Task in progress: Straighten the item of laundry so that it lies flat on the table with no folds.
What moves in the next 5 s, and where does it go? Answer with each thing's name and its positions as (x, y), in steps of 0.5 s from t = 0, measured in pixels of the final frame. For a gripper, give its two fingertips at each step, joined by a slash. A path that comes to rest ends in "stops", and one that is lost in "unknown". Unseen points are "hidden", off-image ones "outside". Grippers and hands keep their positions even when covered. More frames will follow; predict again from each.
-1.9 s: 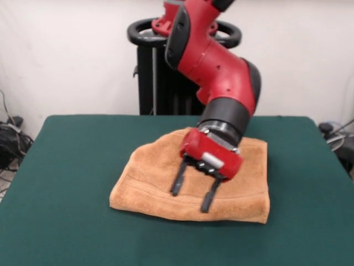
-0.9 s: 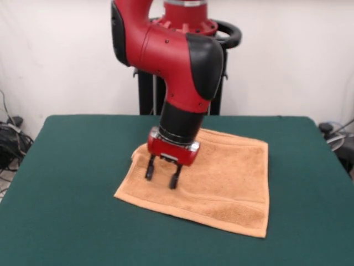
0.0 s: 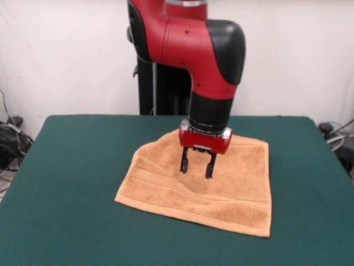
orange towel: (202, 182) (202, 182) (202, 184) (205, 196) (205, 197) (206, 200) (208, 210) (214, 223) (222, 233) (230, 243) (236, 253)
gripper: (207, 175)/(189, 172) (211, 182)/(195, 179) (211, 185)/(195, 183) (216, 197)/(199, 195) (217, 200)/(199, 197) (217, 202)/(199, 199) (219, 214)/(201, 209) (225, 232)/(206, 225) (233, 243)/(213, 235) (239, 257)/(218, 249) outside/(224, 262)

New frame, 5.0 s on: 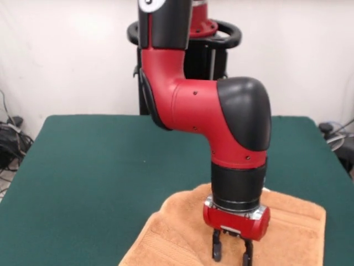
orange towel: (236, 253) (265, 252) (319, 219) (318, 217) (318, 217) (318, 217) (318, 217) (317, 217) (315, 219) stops
gripper: outside/(225, 263) outside/(261, 260) (346, 232)/(324, 228) (340, 230)/(318, 226) (329, 211)/(308, 206) (305, 197)/(284, 191) (270, 224)/(249, 215) (235, 235)/(215, 225) (227, 245)/(208, 237) (229, 245)/(212, 239) (224, 245)/(224, 245)

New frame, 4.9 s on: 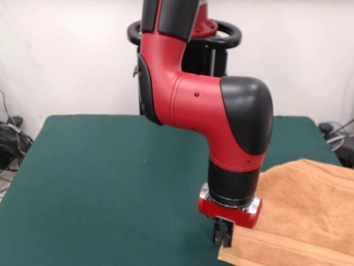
orange towel: (314, 219) (314, 219) (315, 219) (316, 219) (316, 219) (315, 221) (310, 225) (295, 235) (281, 241) (277, 242) (277, 242)
gripper: (224, 245)/(224, 245) (224, 245)/(224, 245) (227, 246)/(218, 243) (240, 240)/(219, 235) (263, 232)/(241, 228) (266, 242)/(245, 237) (260, 244)/(258, 244) (248, 249)/(248, 249) (218, 261)/(212, 259) (215, 254)/(195, 247) (213, 255)/(192, 248)

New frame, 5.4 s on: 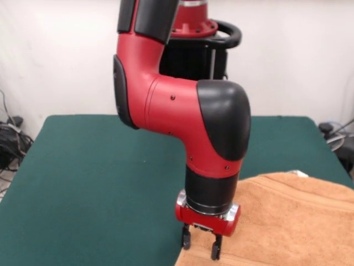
orange towel: (277, 242) (272, 243) (271, 244) (271, 244) (269, 244) (265, 244) (252, 243) (222, 240) (191, 233) (181, 228) (177, 221)
gripper: (213, 257)/(192, 250) (202, 259)/(200, 258) (200, 259)/(200, 259) (200, 260)/(200, 260) (200, 261)/(200, 261) (198, 259)/(198, 259) (184, 256)/(184, 256) (150, 248)/(150, 248) (115, 233)/(115, 233) (108, 225)/(108, 225) (107, 214)/(107, 214)

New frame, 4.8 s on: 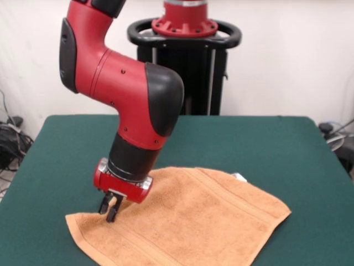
orange towel: (180, 225) (172, 216) (157, 210) (143, 202) (136, 198) (133, 196) (133, 196) (133, 196) (134, 196) (139, 196) (140, 196)
gripper: (108, 219)/(108, 219) (105, 206)/(105, 206) (93, 197)/(93, 197) (82, 187)/(82, 187) (76, 179)/(76, 179) (76, 177)/(59, 171) (99, 169)/(83, 164) (152, 158)/(136, 154) (202, 176)/(185, 173) (230, 194)/(213, 190) (229, 196)/(212, 192)

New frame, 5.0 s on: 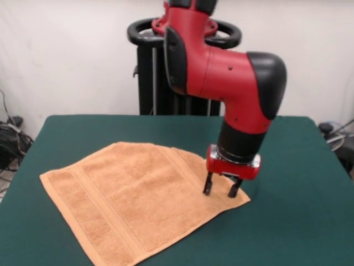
orange towel: (140, 196) (140, 197) (151, 202) (171, 210) (174, 212) (173, 209) (173, 209) (173, 209) (173, 209) (172, 211) (167, 212)
gripper: (229, 197)/(212, 194) (230, 198)/(212, 198) (236, 208)/(218, 207) (284, 250)/(263, 248) (282, 253)/(260, 249) (272, 191)/(254, 187) (257, 196)/(236, 191) (245, 230)/(224, 224) (237, 222)/(219, 216) (229, 228)/(211, 222) (210, 230)/(190, 223)

